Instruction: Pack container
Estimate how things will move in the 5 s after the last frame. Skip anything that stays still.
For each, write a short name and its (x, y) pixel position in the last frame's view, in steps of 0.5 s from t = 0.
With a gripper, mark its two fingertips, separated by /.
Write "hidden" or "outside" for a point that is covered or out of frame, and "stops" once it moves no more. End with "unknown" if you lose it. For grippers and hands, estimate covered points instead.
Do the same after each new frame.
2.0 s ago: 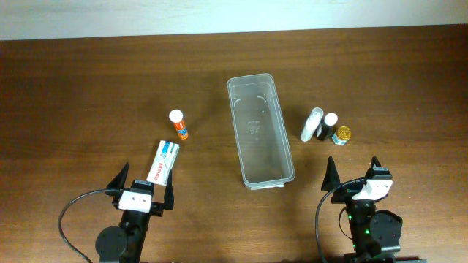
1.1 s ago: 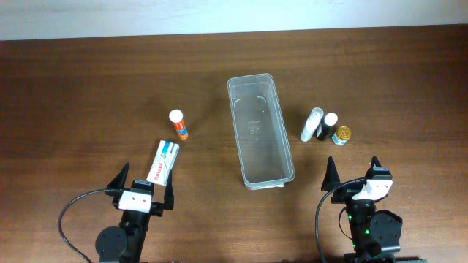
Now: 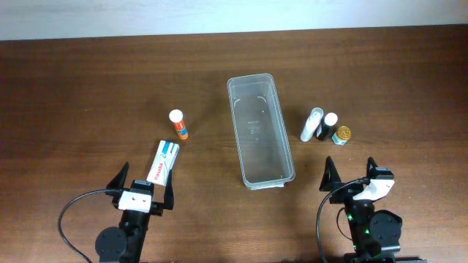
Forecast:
robot's left gripper: (129, 164)/(169, 171) (127, 162)/(168, 169) (117, 146)/(160, 150) (124, 106)/(163, 109) (132, 120)/(168, 122) (134, 127)/(169, 129) stops
robot's right gripper: (330, 158)/(364, 159) (331, 139)/(368, 143) (312, 106)/(347, 111) (301, 113)/(334, 119) (294, 113)/(323, 122) (295, 109)/(320, 120) (296, 112)/(317, 122) (294, 116)/(316, 126) (298, 116)/(314, 124) (302, 118)/(313, 124) (308, 120)/(315, 123)

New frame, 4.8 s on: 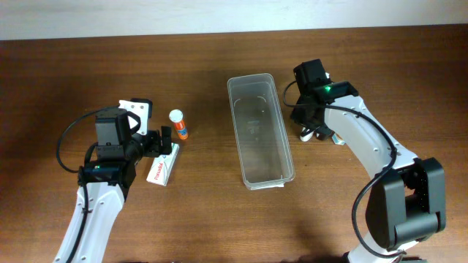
white bottle with clear cap: (312, 124) (313, 126) hidden hidden (265, 98) (267, 97) stops
robot's right gripper: (305, 119)/(314, 123) (308, 120)/(315, 123) (299, 96)/(307, 97) (269, 89)/(277, 87) (260, 94)/(268, 92) (260, 95)/(267, 93) (251, 98)/(276, 93) (314, 96)/(341, 97) (319, 119)/(335, 120) (323, 119)/(329, 120) (316, 110)/(322, 111)

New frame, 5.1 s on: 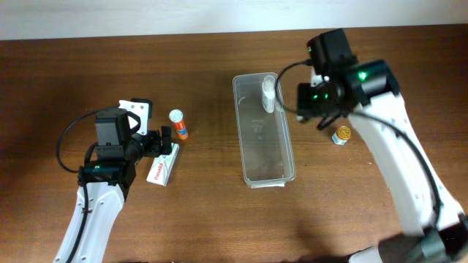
robot's right gripper: (306, 105)/(312, 105) (262, 98)/(268, 97) (248, 90)/(256, 88) (246, 96)/(259, 93) (304, 94)/(332, 94) (330, 128)/(360, 135) (331, 133)/(349, 139) (334, 132)/(345, 135) (337, 135)/(345, 137) (302, 102)/(312, 103) (257, 114)/(266, 113)

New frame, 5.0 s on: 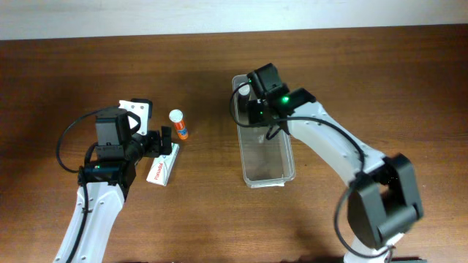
robot's left gripper: (134, 128)/(169, 130) (134, 128)/(169, 130) (134, 128)/(169, 130) (134, 128)/(169, 130) (141, 115)/(176, 120) (132, 105)/(169, 109) (148, 102)/(177, 104) (165, 113)/(187, 114) (170, 114)/(180, 115) (188, 92)/(199, 94) (251, 88)/(262, 93)
robot's right gripper: (256, 114)/(265, 113) (248, 109)/(264, 107) (256, 107)/(274, 105) (251, 129)/(266, 127) (303, 82)/(341, 88) (336, 89)/(374, 101) stops

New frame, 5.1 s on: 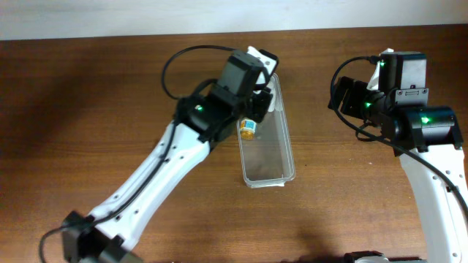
white Panadol box: hidden (163, 163) (163, 163) (163, 163) hidden (163, 163) (164, 163) (212, 131) (242, 134) (265, 147) (265, 159)
robot's left gripper: (255, 86)/(266, 91) (266, 92)/(275, 97) (261, 91)/(270, 96) (256, 87)/(273, 97) (240, 98)/(258, 107) (145, 151)/(174, 151) (161, 166)/(172, 166) (197, 124)/(205, 126) (277, 137)/(286, 138) (268, 148)/(277, 148) (264, 150)/(279, 150)

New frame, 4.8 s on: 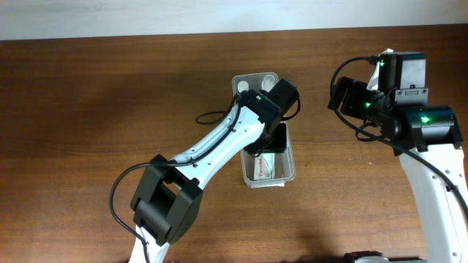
orange tube with white cap: hidden (268, 126) (258, 129) (260, 129) (264, 128) stops
white Panadol box: (265, 159) (265, 159) (252, 160) stops
robot's left gripper: (264, 150)/(279, 150) (254, 147)/(267, 145) (163, 103)/(182, 97) (126, 102)/(166, 94) stops
robot's right gripper: (333, 90)/(371, 102) (333, 90)/(371, 102) (333, 90)/(371, 102) (333, 90)/(371, 102) (333, 90)/(371, 102) (339, 102)/(379, 112) (371, 149)/(418, 154) (350, 180)/(390, 184) (345, 185)/(384, 189) stops

